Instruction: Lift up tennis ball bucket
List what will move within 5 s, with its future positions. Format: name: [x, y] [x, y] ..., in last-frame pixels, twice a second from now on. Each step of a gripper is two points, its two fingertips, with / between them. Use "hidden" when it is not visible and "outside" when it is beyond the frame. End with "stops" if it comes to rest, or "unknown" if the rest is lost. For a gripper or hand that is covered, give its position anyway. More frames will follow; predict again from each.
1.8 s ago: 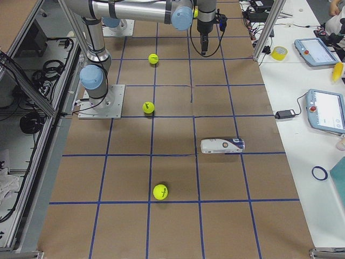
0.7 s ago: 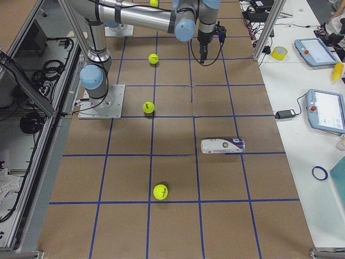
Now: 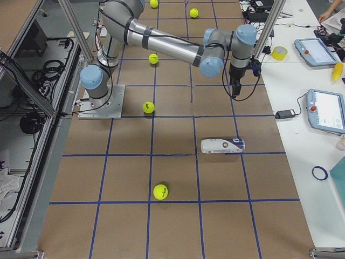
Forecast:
white tennis ball can: [223, 146] [223, 146] [223, 146] [223, 146] [222, 143] [221, 141] [220, 133] [217, 108] [215, 83] [211, 62] [202, 52]
robot's right gripper: [232, 85]/[234, 98] [242, 117]/[243, 131] [241, 135]/[243, 149] [237, 140]/[240, 154] [238, 140]/[240, 153] [238, 138]/[242, 149] [231, 124]/[237, 135] [221, 97]/[230, 105] [215, 70]/[226, 74] [206, 51]/[218, 52] [195, 44]/[205, 45]

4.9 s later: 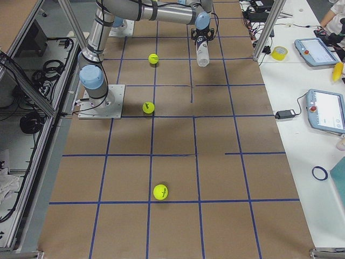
white tennis ball can: [202, 51] [198, 53] [194, 55] [189, 56] [184, 56] stops
robot's left gripper: outside outside outside outside outside outside outside/[189, 3] [191, 15]/[195, 14] [191, 29]/[195, 26] [190, 40]/[193, 38] [187, 48]/[189, 47]
robot's right gripper: [196, 45]/[206, 45] [191, 46]/[201, 46] [189, 44]/[199, 45] [188, 42]/[200, 42] [194, 35]/[206, 36] [194, 27]/[207, 30] [190, 19]/[201, 27] [184, 19]/[190, 28] [180, 20]/[184, 30] [182, 22]/[184, 33] [181, 24]/[182, 35]

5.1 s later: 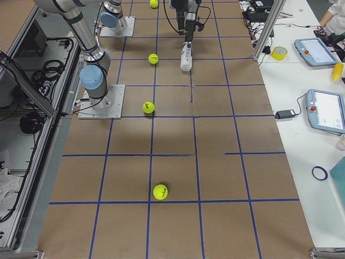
white tennis ball can: [187, 56] [188, 54] [199, 43] [210, 29] [204, 22] [208, 21] [207, 25] [207, 28] [208, 30] stops
robot's left gripper: [186, 49]/[189, 48] [189, 48]/[192, 47] [206, 33]/[207, 33] [217, 17]/[217, 17] [208, 15]/[208, 15] [211, 15]/[211, 15] [210, 21]/[210, 22] [209, 24]/[209, 24] [208, 24]/[208, 25] [207, 20]/[206, 24] [204, 0]/[203, 7]

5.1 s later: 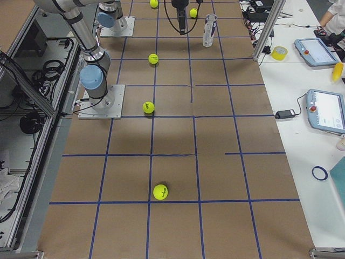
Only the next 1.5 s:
robot's left gripper: outside/[202, 4] outside outside outside

